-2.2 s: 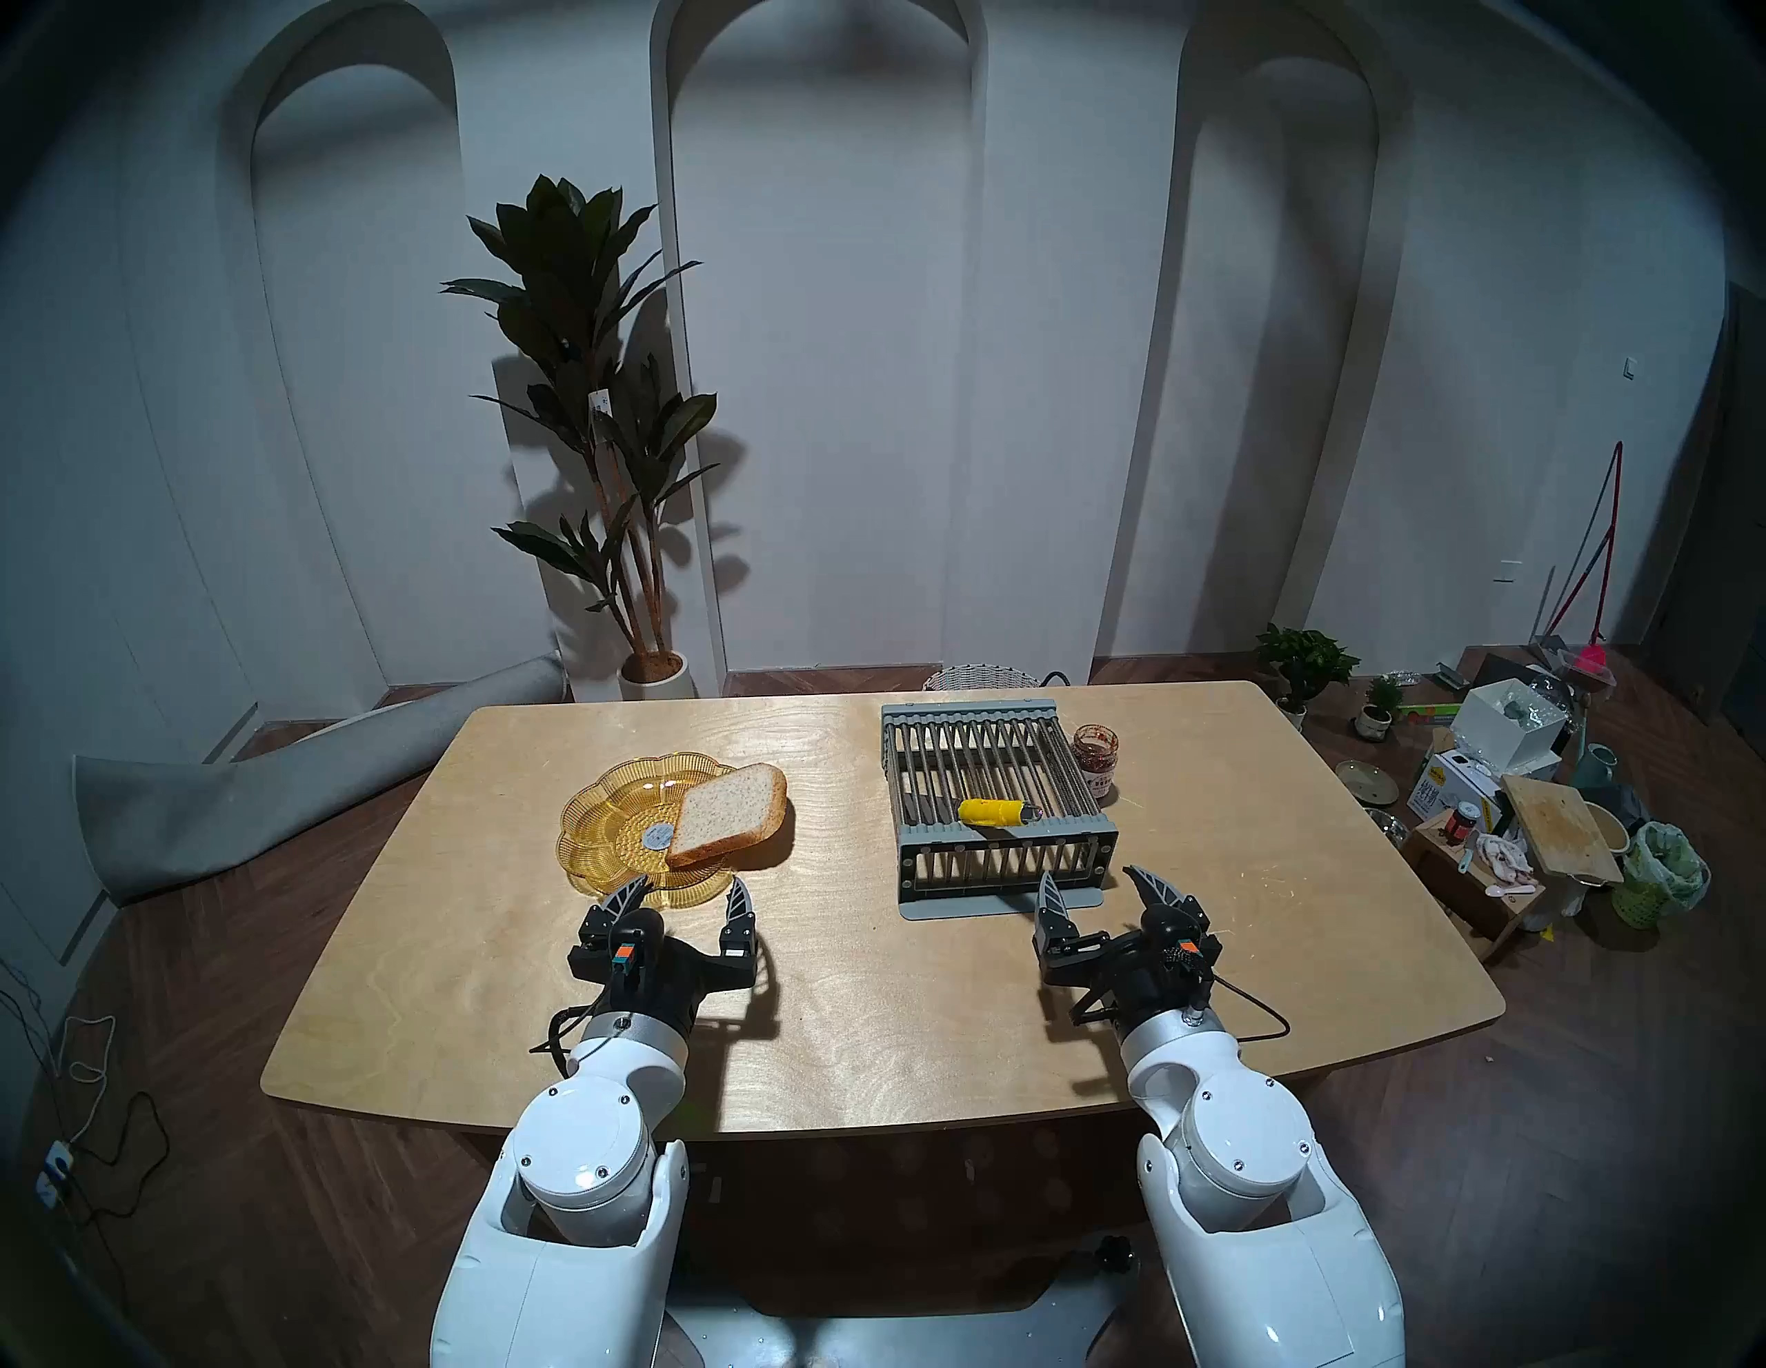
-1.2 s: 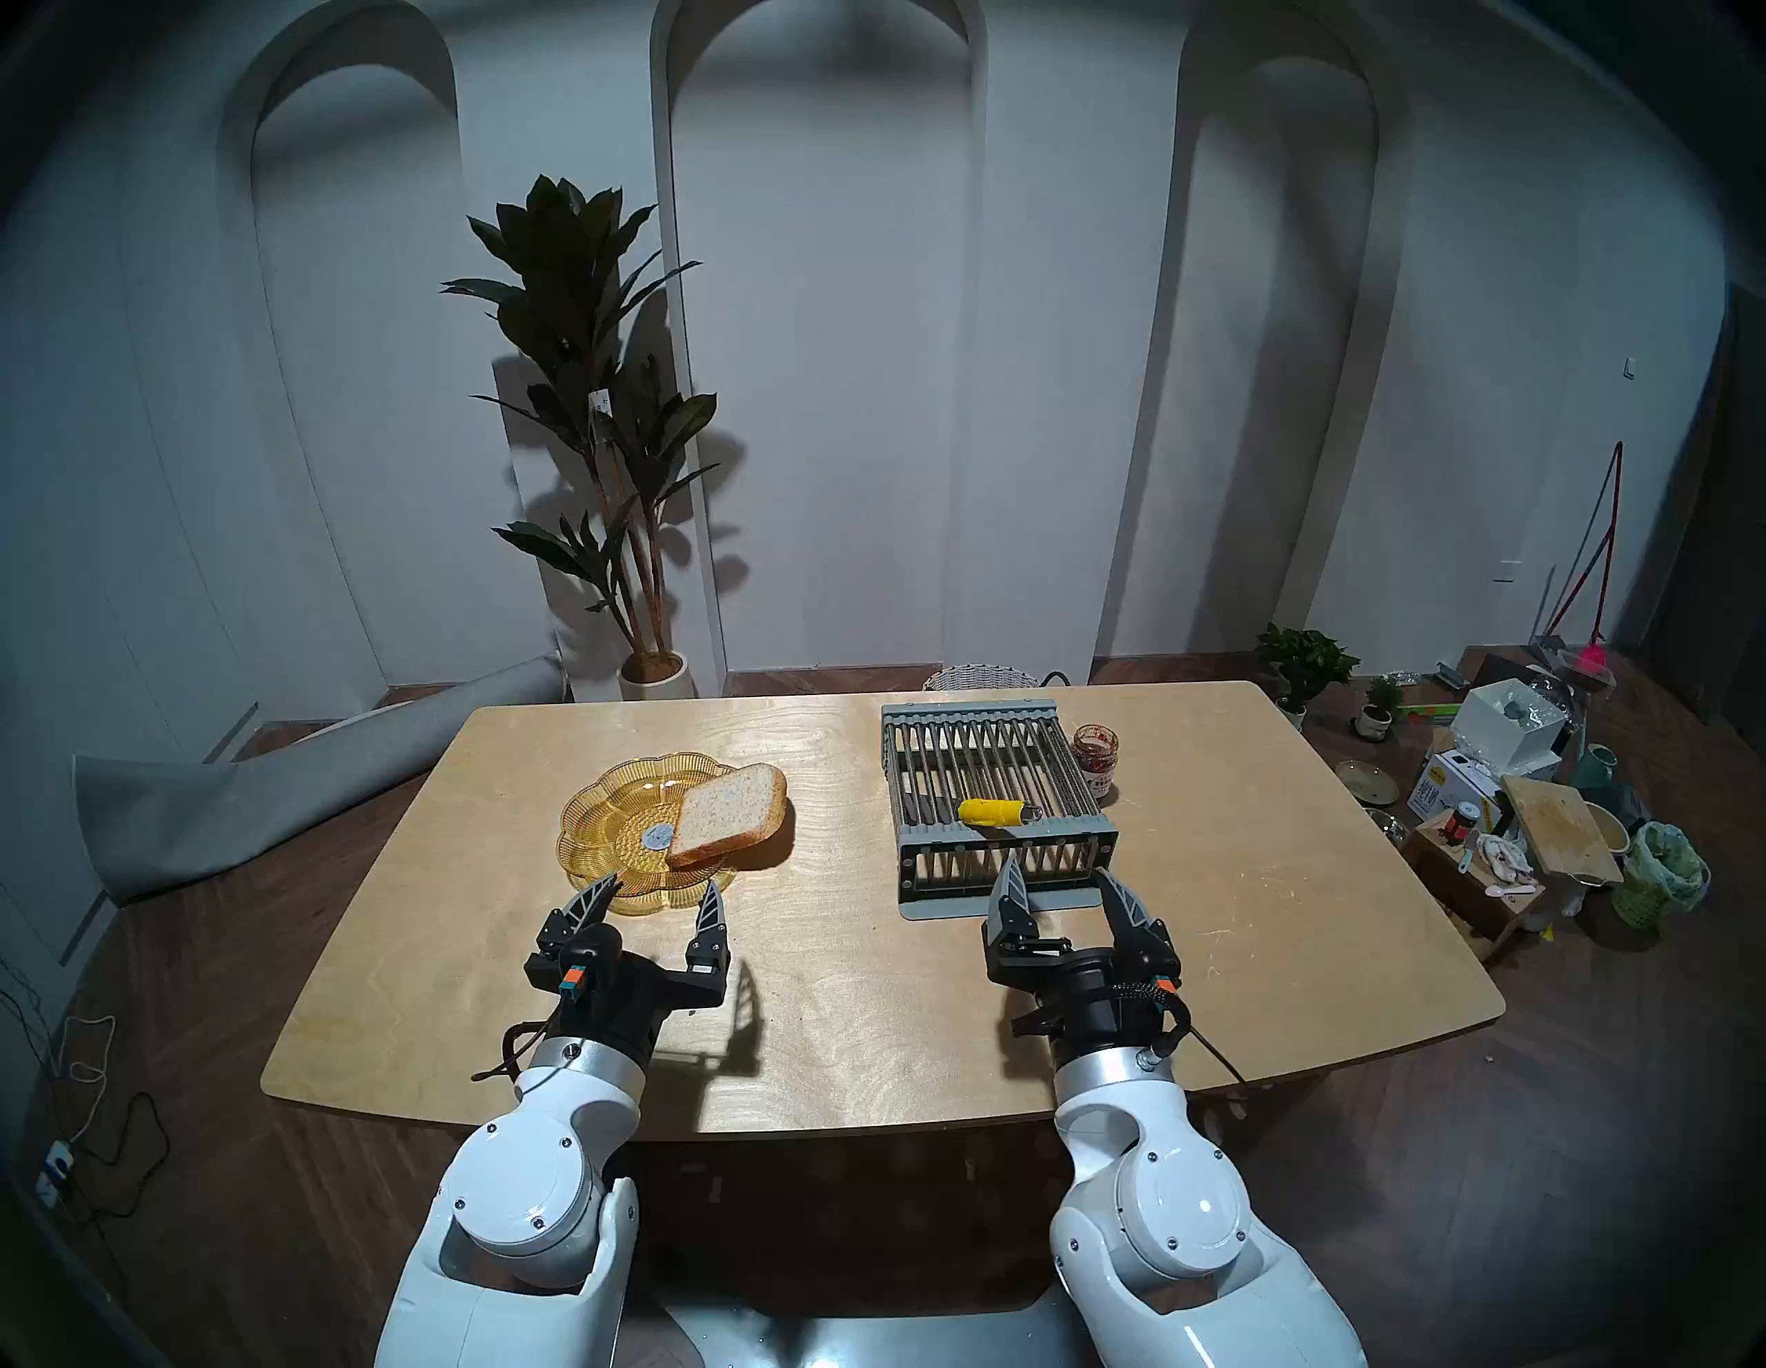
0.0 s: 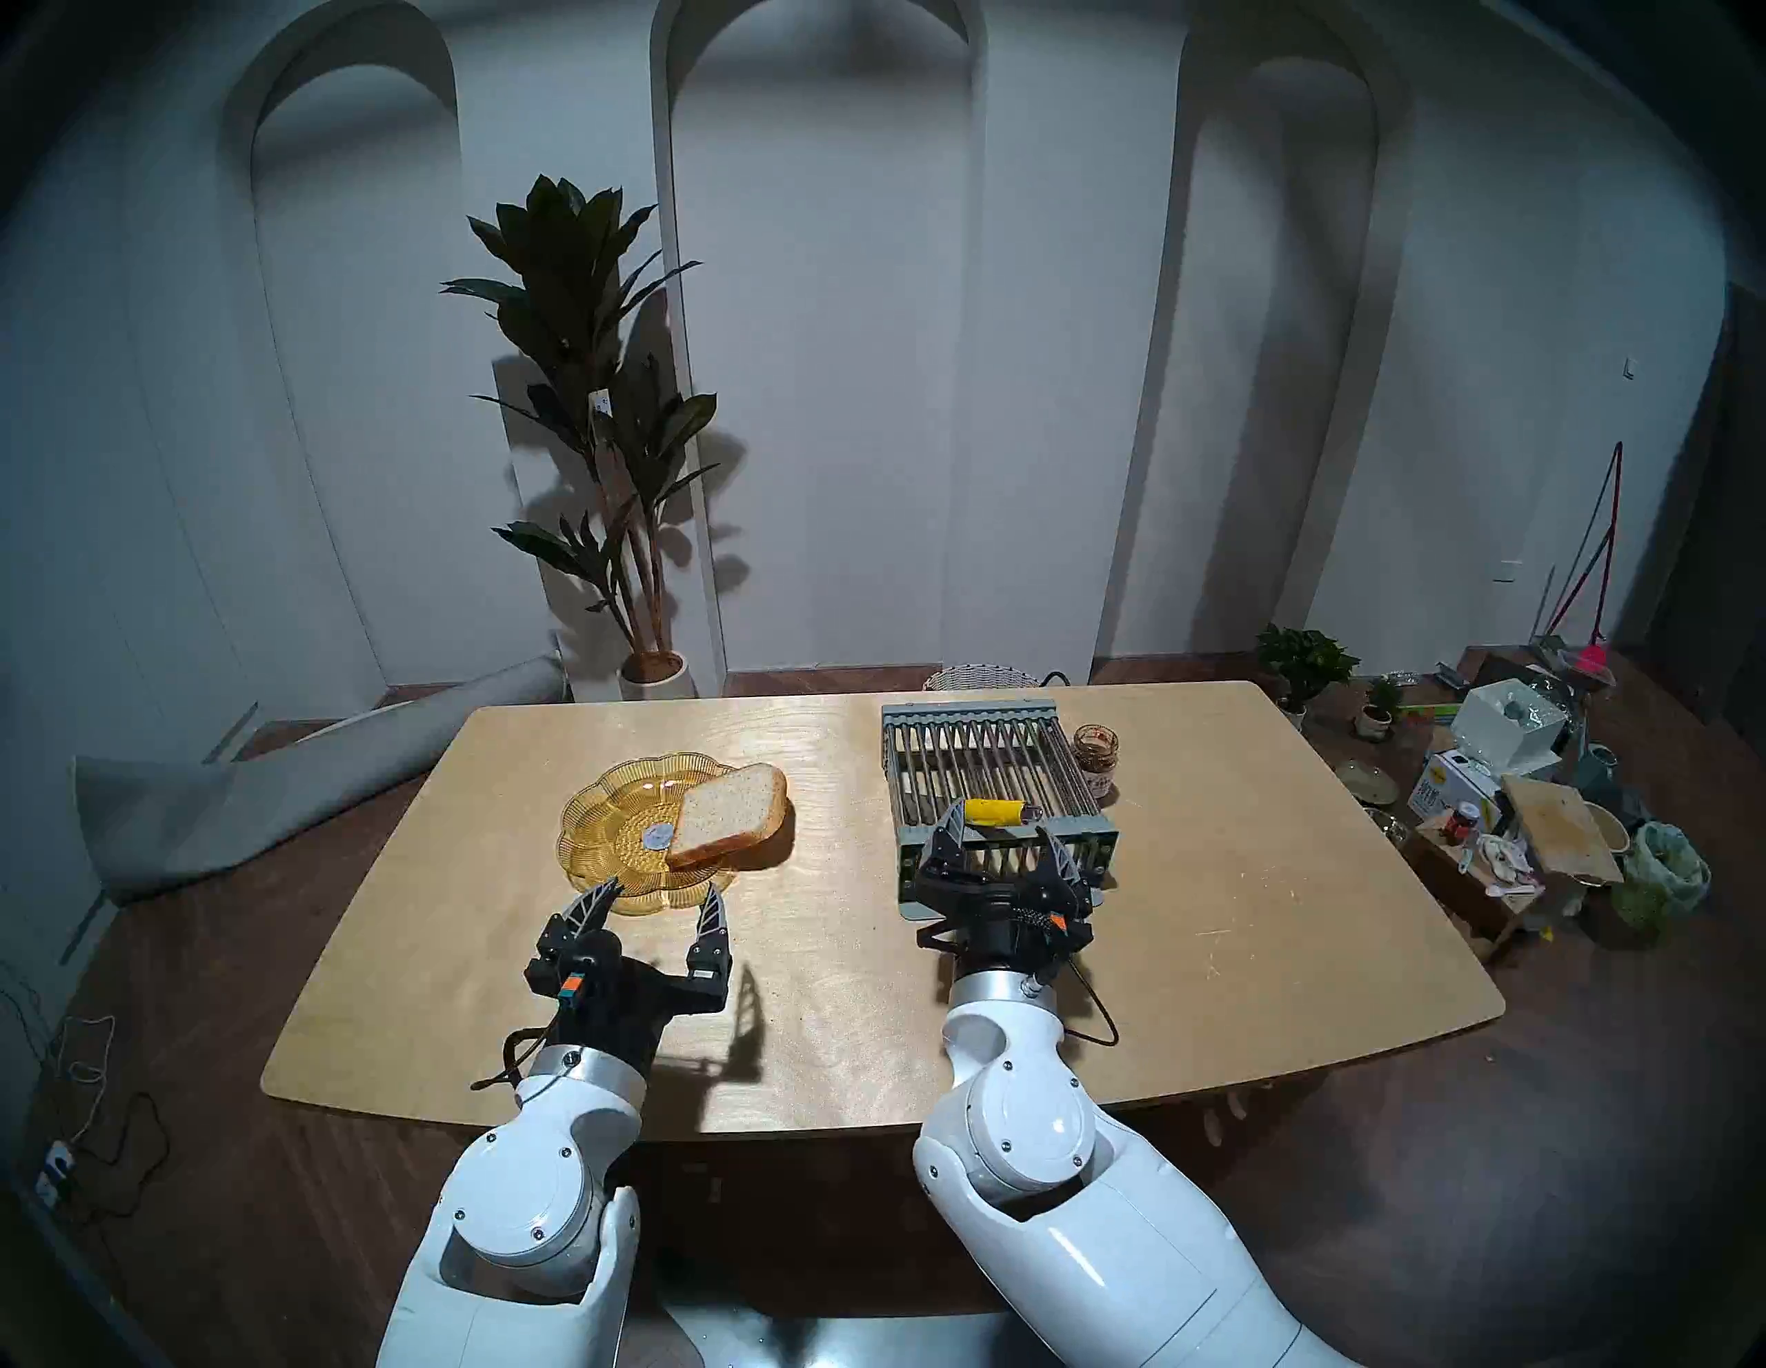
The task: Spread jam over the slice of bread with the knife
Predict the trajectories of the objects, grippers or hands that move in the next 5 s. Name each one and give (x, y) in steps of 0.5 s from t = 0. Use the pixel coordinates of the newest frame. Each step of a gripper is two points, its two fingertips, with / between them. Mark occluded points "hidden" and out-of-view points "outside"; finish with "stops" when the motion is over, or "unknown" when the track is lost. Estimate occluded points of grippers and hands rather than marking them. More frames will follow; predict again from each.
knife with yellow handle: (993, 825) (993, 825) (993, 825) (994, 825) (998, 825) (999, 825) (994, 824) (985, 818) (980, 805) (983, 787) (984, 767)
robot's right gripper: (1031, 829)/(953, 801) (1028, 817)/(950, 785) (1038, 809)/(961, 777) (1042, 812)/(967, 781) (1029, 799)/(984, 780) (1016, 795)/(985, 783) (1002, 788)/(992, 784) (995, 775)/(985, 772) (980, 763)/(971, 762) (983, 736)/(976, 734) (987, 728)/(980, 726)

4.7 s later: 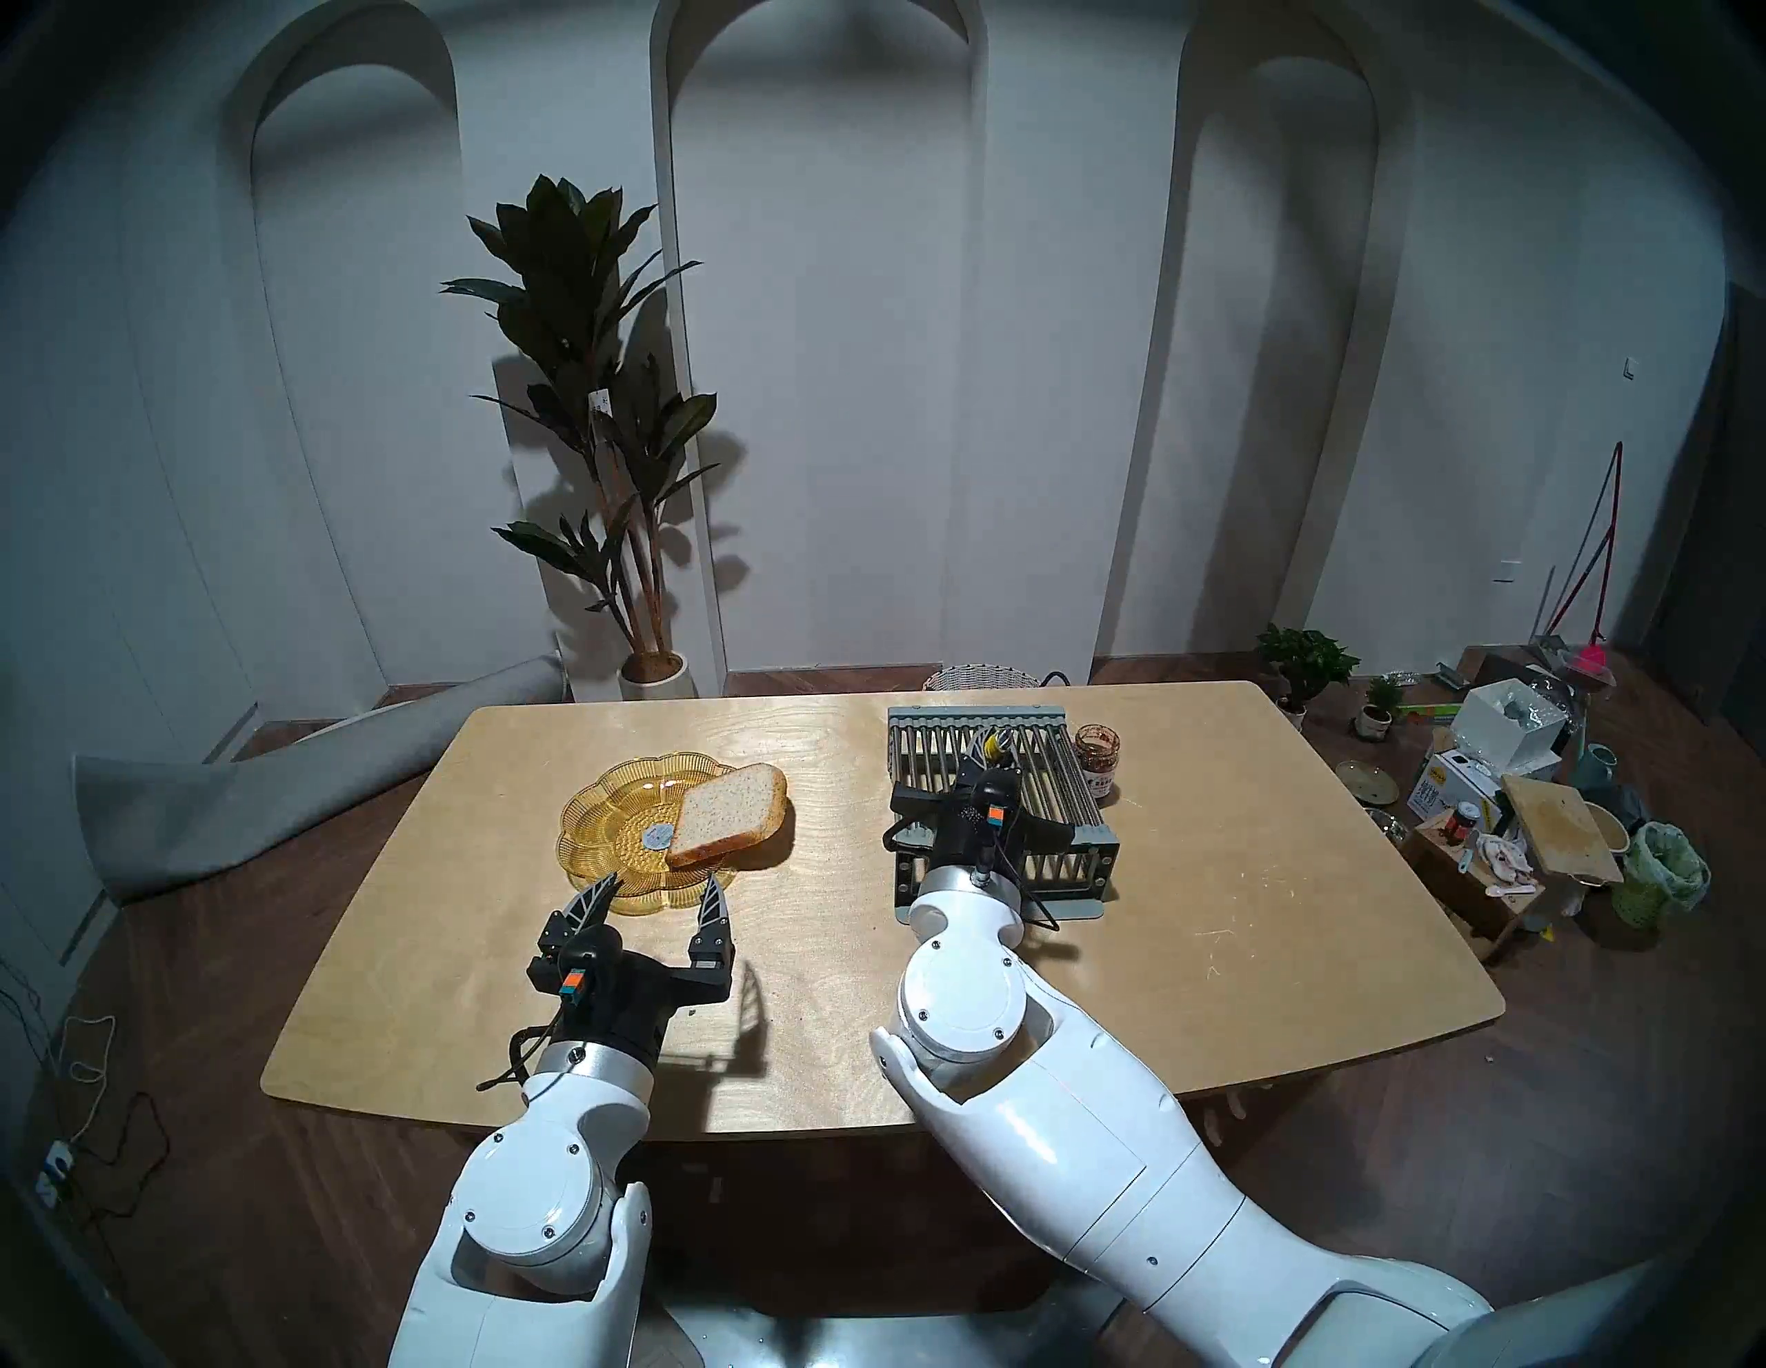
knife with yellow handle: (985, 778) (983, 761) (981, 737) (987, 695) (1033, 651) (1083, 634) (1117, 622) (1148, 610) (1126, 623) (1114, 648) (1109, 668)
robot's left gripper: (614, 878)/(705, 880) (613, 876)/(705, 878) (609, 874)/(700, 875) (606, 869)/(696, 871) (618, 865)/(708, 869) (646, 861)/(735, 867) (676, 859)/(766, 863) (686, 854)/(776, 856) (681, 853)/(771, 854) (667, 855)/(756, 854) (665, 858)/(754, 857)
robot's right gripper: (985, 730)/(978, 728) (989, 719)/(981, 718) (977, 687)/(969, 686) (983, 633)/(975, 632) (1025, 586)/(1017, 586) (1083, 542)/(1076, 542) (1127, 547)/(1120, 547) (1146, 529)/(1139, 530) (1117, 548)/(1110, 549) (1102, 563)/(1095, 564) (1090, 585)/(1084, 586)

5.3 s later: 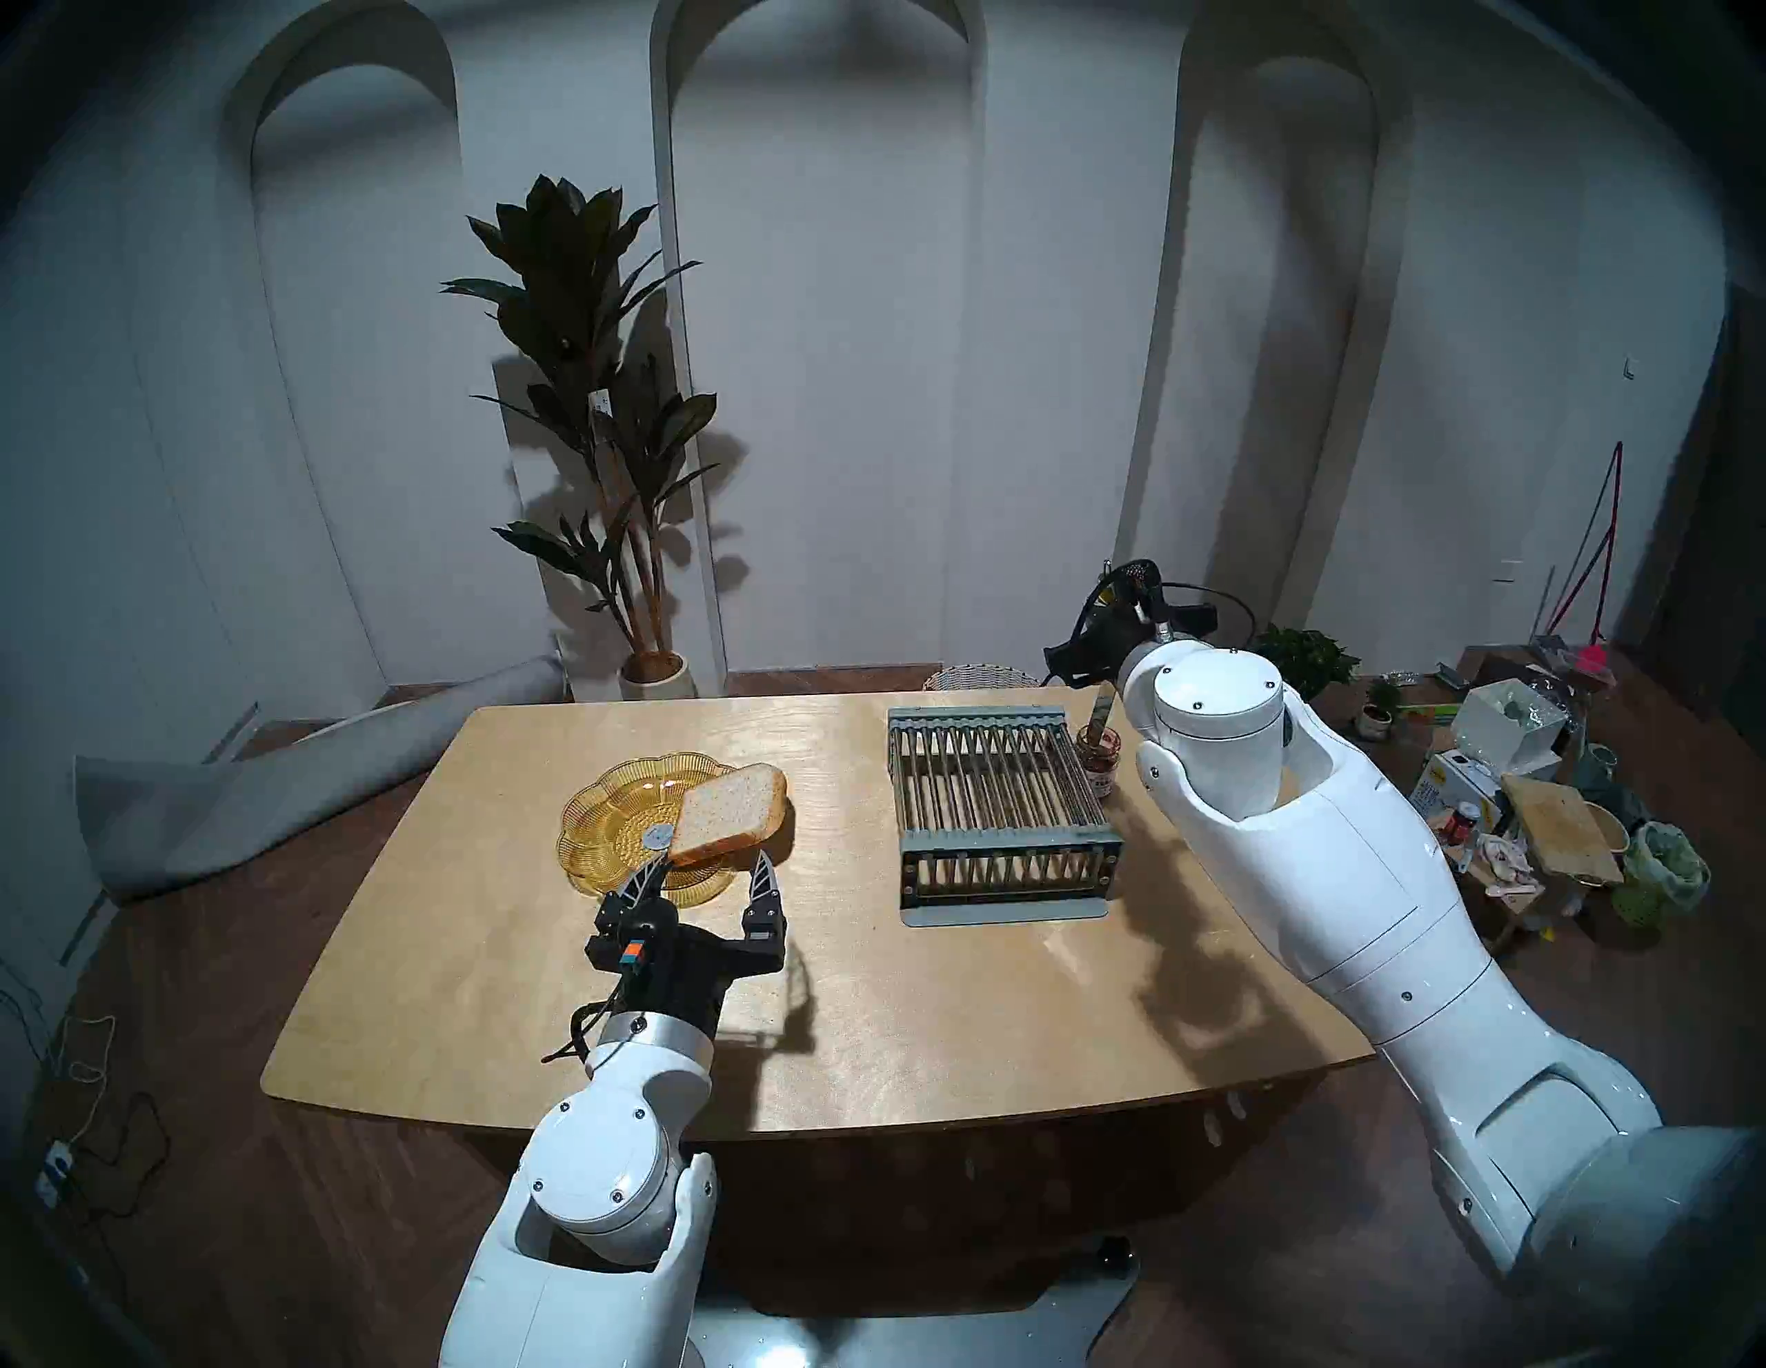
knife with yellow handle: (1107, 679) (1101, 692) (1097, 703) (1094, 711) (1092, 718) (1090, 725) (1086, 725) (1083, 724) (1082, 718) (1083, 708) (1085, 697)
robot's left gripper: (664, 858)/(753, 856) (659, 850)/(750, 852) (633, 854)/(724, 856) (617, 857)/(710, 858) stops
robot's right gripper: (1085, 594)/(1078, 596) (1076, 616)/(1071, 618) (1068, 630)/(1063, 631) (1068, 640)/(1063, 642) (1070, 649)/(1065, 651) (1073, 660)/(1068, 662) (1068, 661)/(1063, 663) (1067, 656)/(1062, 658) (1059, 647)/(1054, 650) (1066, 637)/(1061, 640) (1068, 623)/(1063, 626)

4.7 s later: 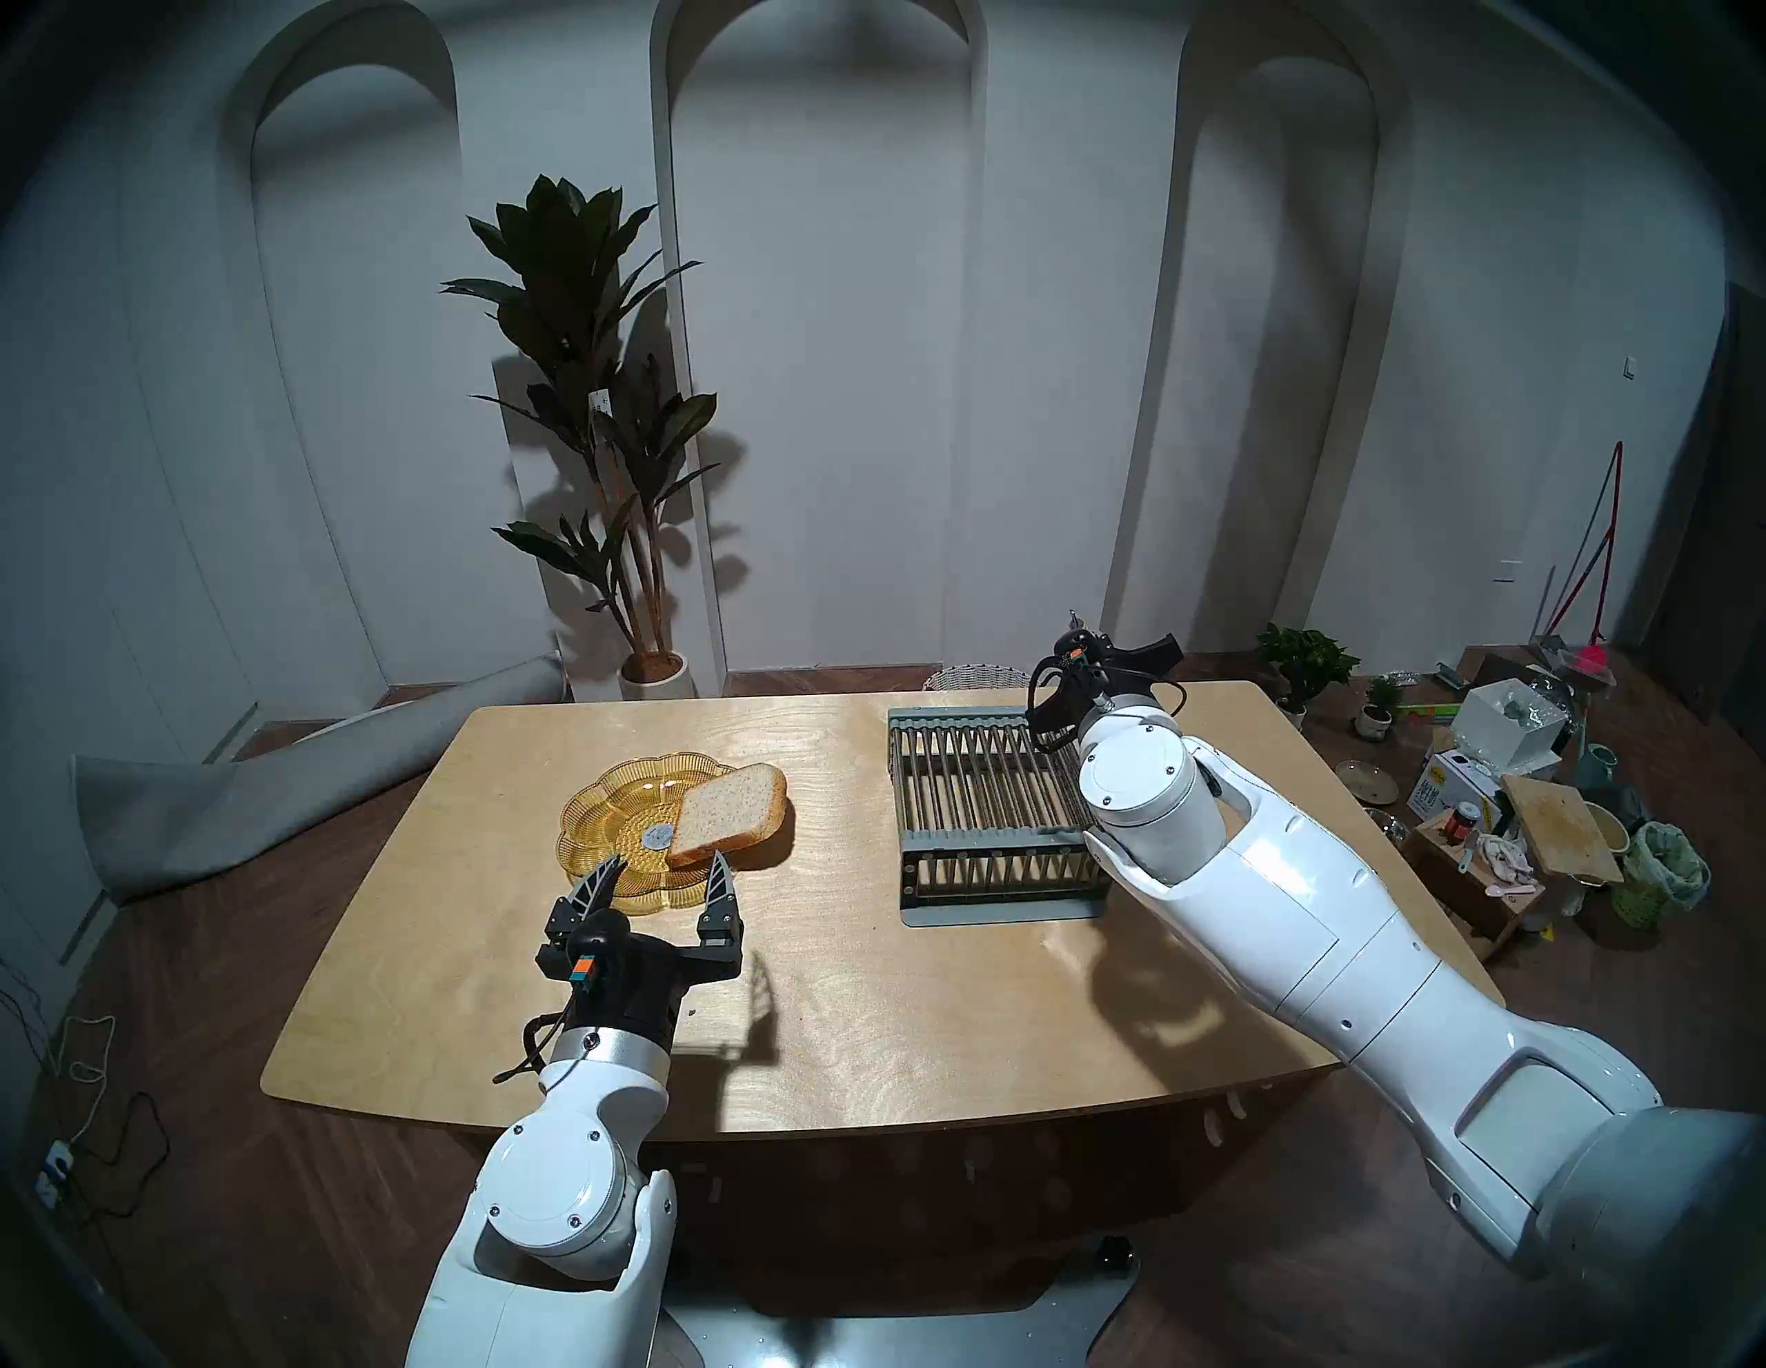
knife with yellow handle: (1085, 703) (1085, 692) (1082, 686) (1079, 680) (1079, 673) (1079, 665) (1079, 644) (1062, 605) (1011, 584) (945, 611) (879, 638)
robot's left gripper: (616, 860)/(709, 858) (616, 859)/(708, 856) (614, 858)/(706, 855) (611, 857)/(703, 854) (614, 853)/(704, 851) (616, 847)/(706, 845) (624, 837)/(714, 836) (621, 830)/(711, 830) (596, 837)/(687, 834) (571, 849)/(663, 849) (562, 831)/(652, 837)
robot's right gripper: (1068, 630)/(1063, 633) (1068, 618)/(1063, 621) (1063, 609)/(1059, 612) (1061, 601)/(1057, 604) (1058, 601)/(1053, 604) (1060, 594)/(1055, 597) (1066, 577)/(1060, 580) (1047, 522)/(1041, 524) (961, 507)/(955, 509) (867, 542)/(861, 543) (858, 557)/(853, 556)

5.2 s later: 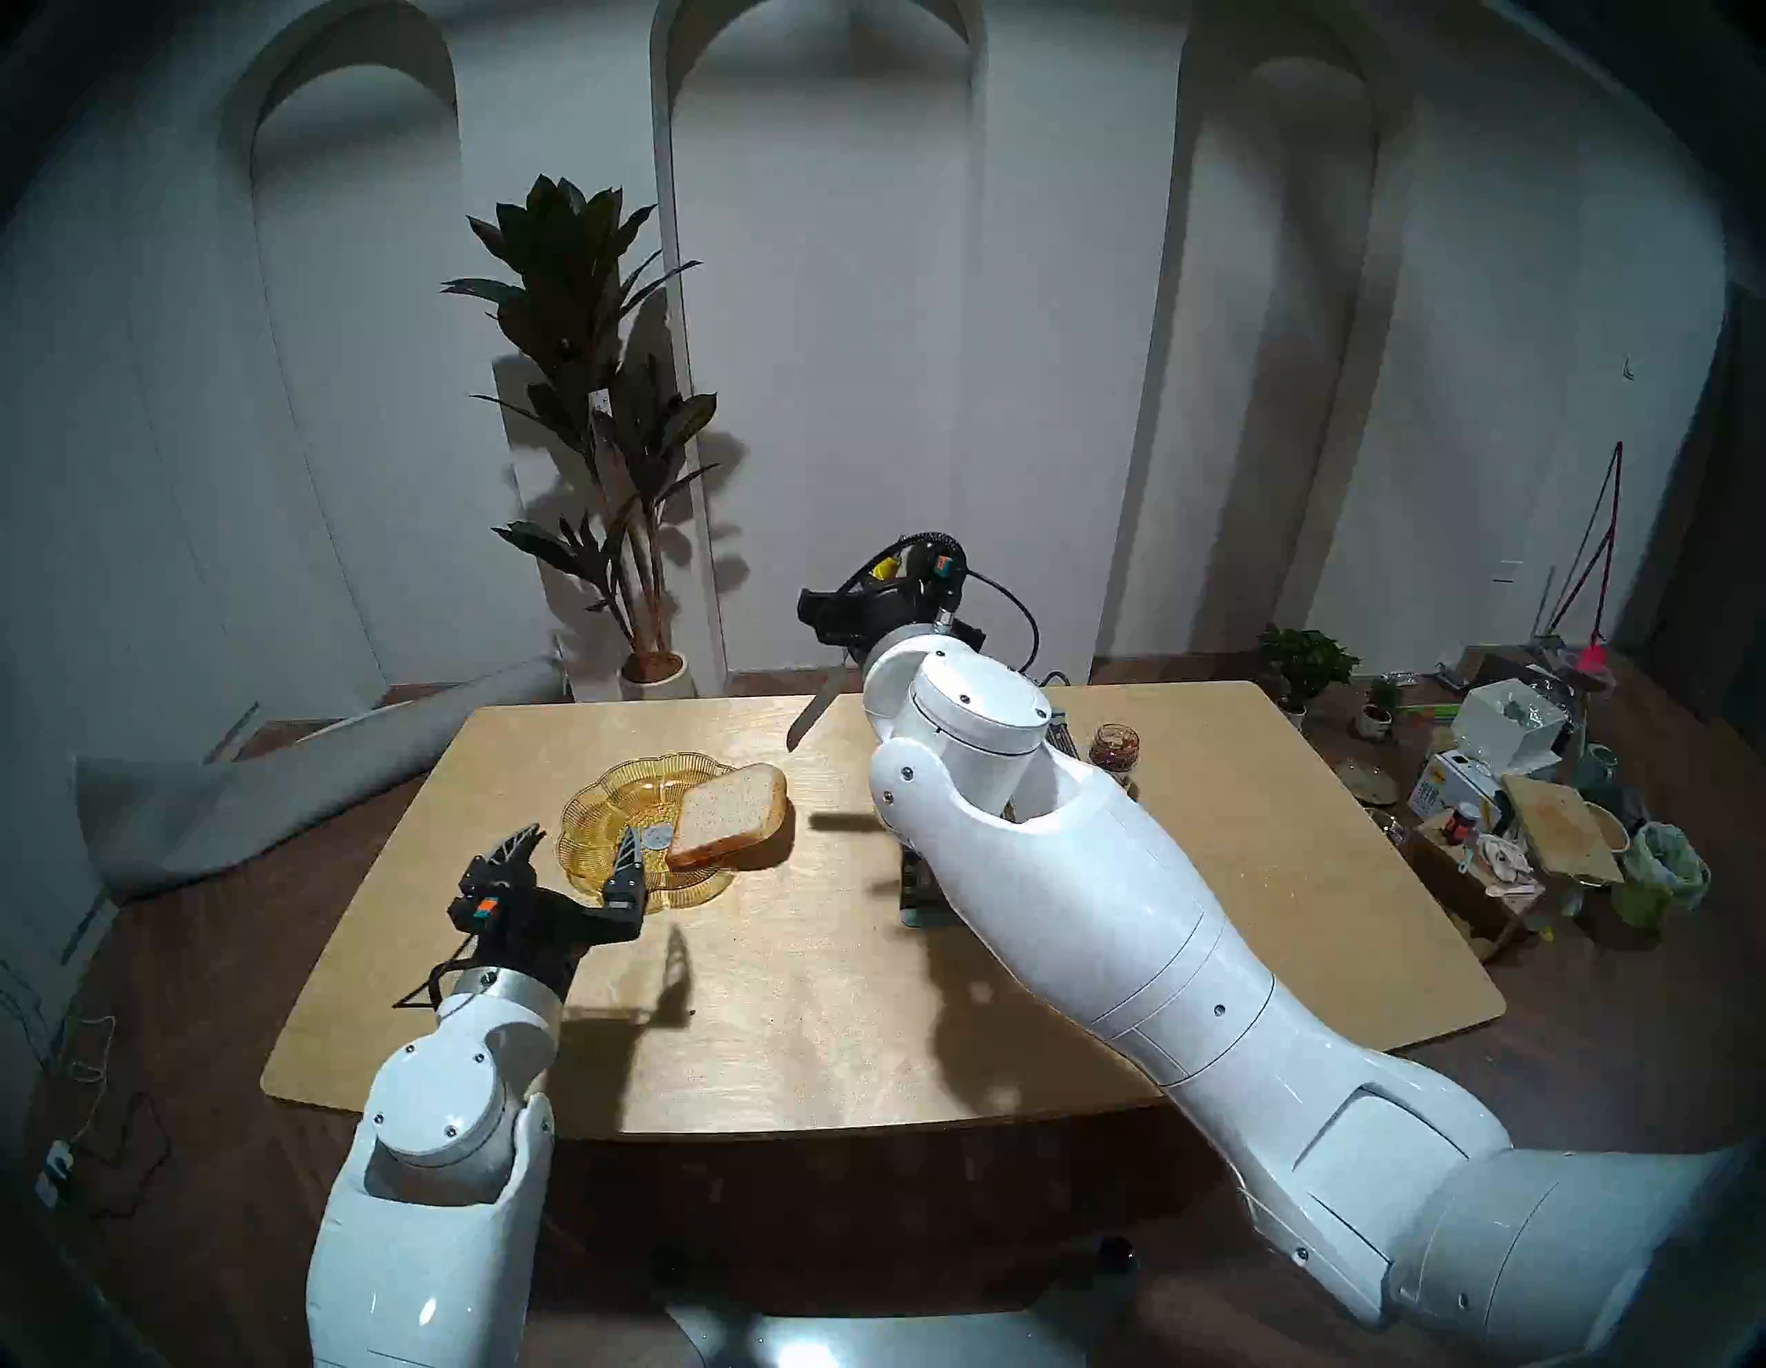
knife with yellow handle: (853, 648) (837, 694) (826, 690) (824, 680) (824, 681) (821, 684) (822, 688) (826, 693) (816, 708) (801, 729) (797, 743)
robot's left gripper: (534, 829)/(622, 832) (452, 828)/(532, 811) (449, 849)/(514, 816) (474, 860)/(534, 826) (505, 871)/(562, 842) (524, 869)/(580, 843) (538, 871)/(591, 847) (554, 860)/(585, 847) (570, 864)/(589, 855) (588, 856)/(589, 855) (581, 853)/(583, 852)
robot's right gripper: (860, 575)/(854, 574) (865, 626)/(860, 624) (869, 634)/(865, 631) (880, 618)/(877, 615) (874, 618)/(871, 615) (872, 626)/(870, 623) (877, 632)/(874, 629) (882, 635)/(879, 632) (869, 654)/(866, 650) (845, 677)/(841, 674) (840, 681)/(837, 678)

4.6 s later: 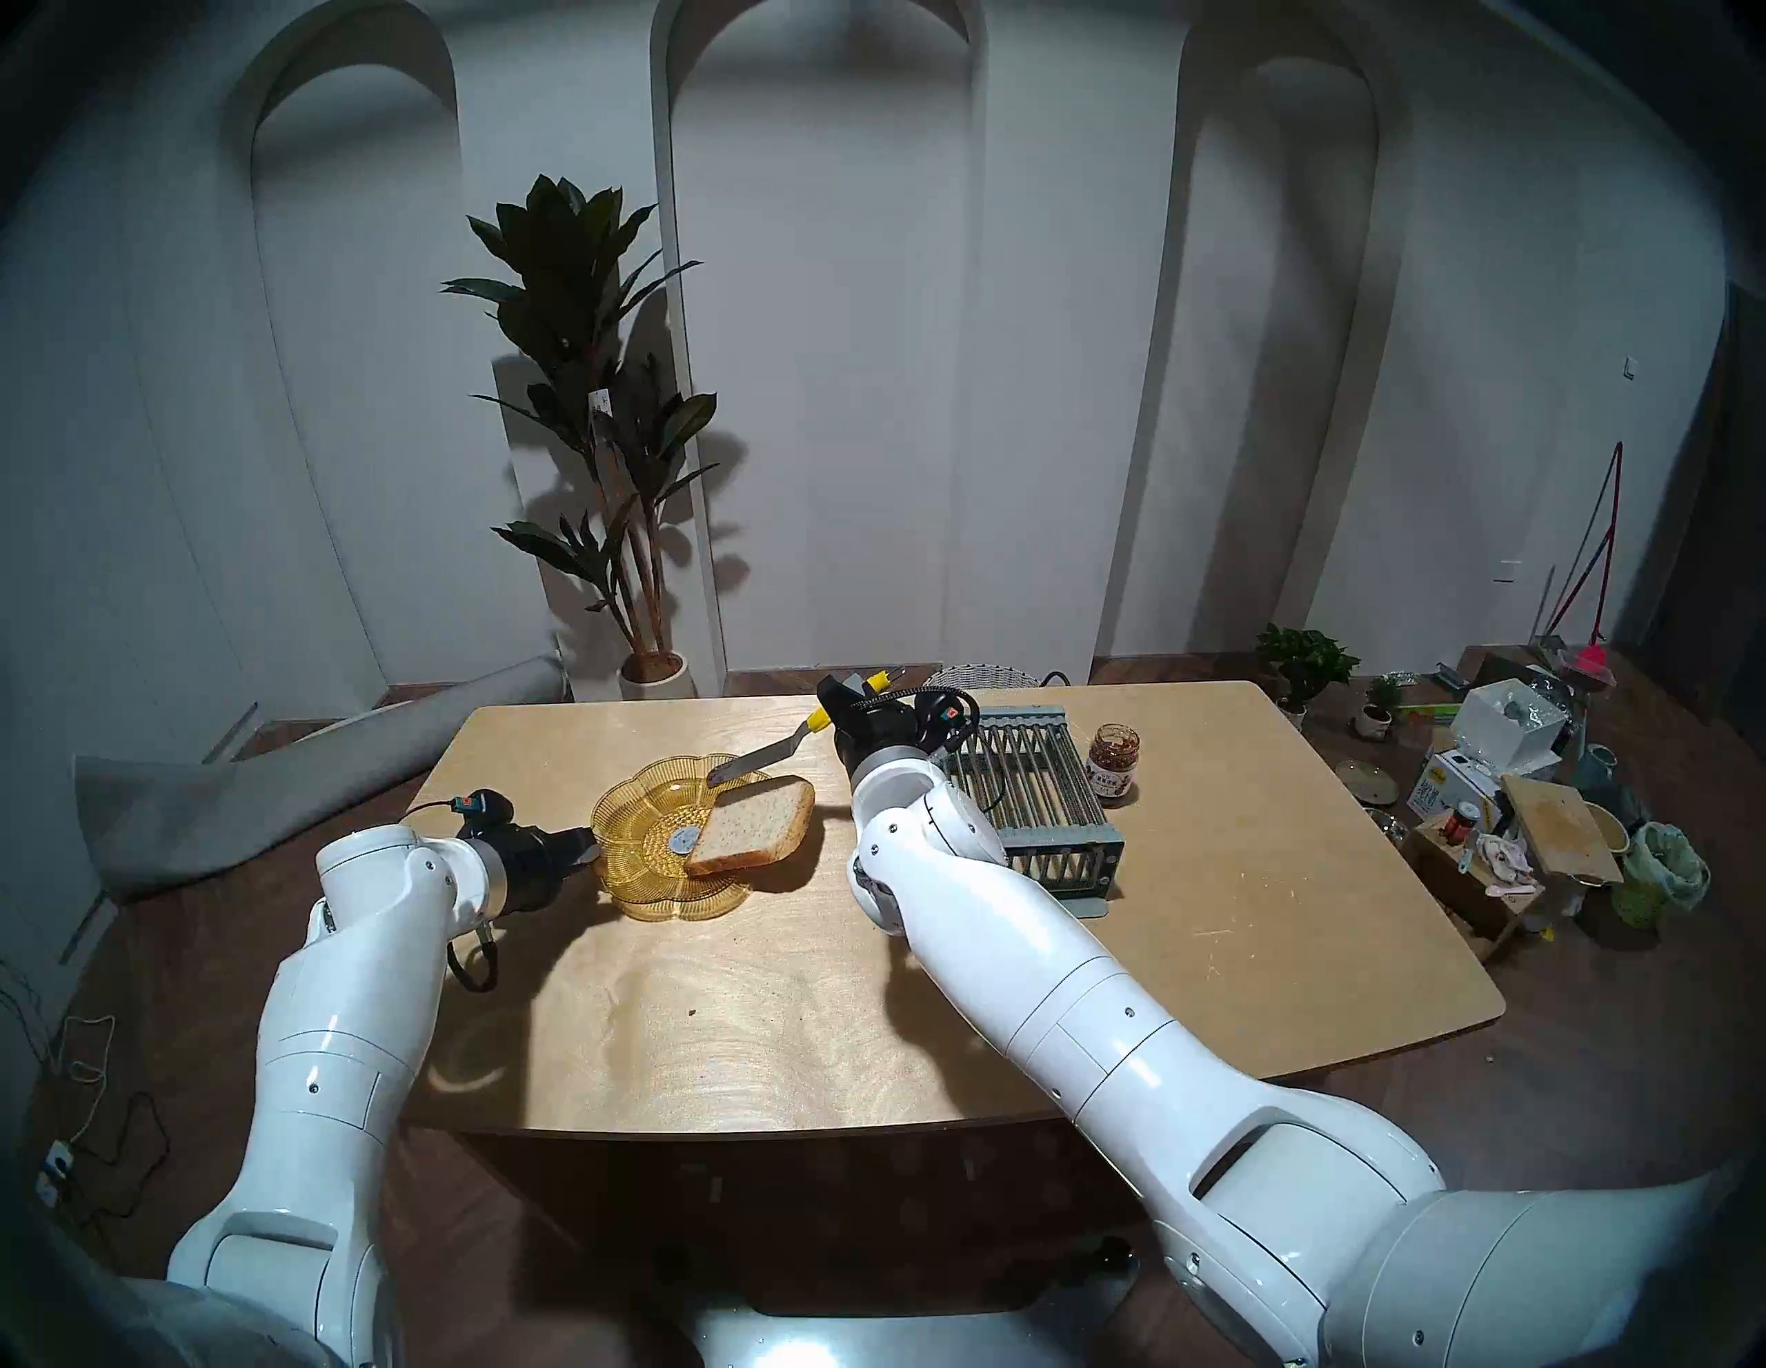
knife with yellow handle: (798, 734) (796, 745) (795, 757) (791, 758) (786, 756) (779, 757) (772, 761) (770, 764) (784, 761) (800, 754) (814, 749)

